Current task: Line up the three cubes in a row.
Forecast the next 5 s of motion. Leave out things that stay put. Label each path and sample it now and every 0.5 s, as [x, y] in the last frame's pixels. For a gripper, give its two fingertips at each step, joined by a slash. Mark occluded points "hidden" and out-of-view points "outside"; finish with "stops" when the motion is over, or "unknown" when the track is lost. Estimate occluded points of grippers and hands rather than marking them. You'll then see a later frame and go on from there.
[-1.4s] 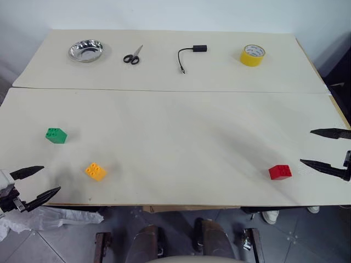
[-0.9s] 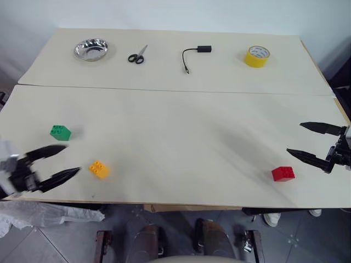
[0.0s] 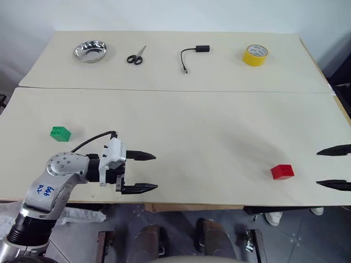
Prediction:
red building block: [282, 172] [264, 168] [239, 162] [211, 153] [197, 158] [193, 159] stops
left gripper: [156, 158]/[159, 186] [153, 158]/[156, 186] [148, 158]/[151, 186] [141, 157]/[146, 185] [140, 156]/[146, 183] [111, 165]/[121, 189] [63, 179]/[79, 197] [30, 187]/[50, 202] [32, 157]/[57, 163] [7, 168]/[38, 163] [33, 137]/[60, 132]
right gripper: [316, 153]/[315, 182] [278, 154]/[278, 178] [244, 151]/[242, 170] [210, 144]/[206, 159] [197, 152]/[195, 164] [202, 150]/[201, 166] [214, 143]/[214, 167] [221, 141]/[223, 172] [220, 144]/[222, 177] [215, 133]/[213, 167] [212, 134]/[210, 168]

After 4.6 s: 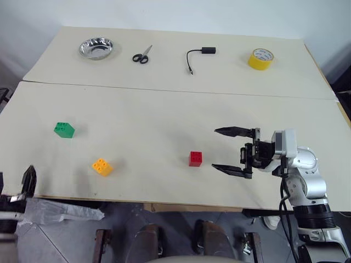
green building block: [64, 130] [58, 134] [65, 129] [129, 130] [155, 151] [165, 159] [162, 159] stops
yellow building block: [103, 167] [98, 170] [100, 169] [103, 168] [103, 168] [104, 167] [102, 168] [98, 170] [98, 170] [109, 167] [126, 161]
left gripper: [2, 172]/[32, 165] [41, 128]/[66, 124] [55, 127]/[71, 126] [127, 119]/[133, 134] [156, 142]/[158, 155] [170, 148]/[170, 164] [143, 134]/[147, 157] [98, 130]/[111, 151] [97, 152]/[114, 169] [107, 160]/[118, 172] [123, 156]/[130, 169]
right gripper: [214, 130]/[211, 164] [211, 135]/[210, 169] [212, 139]/[209, 172] [231, 138]/[227, 169] [234, 141]/[229, 173] [234, 143]/[229, 175] [224, 143]/[222, 176] [208, 146]/[210, 181] [201, 154]/[204, 190] [200, 156]/[203, 192] [207, 154]/[207, 188]

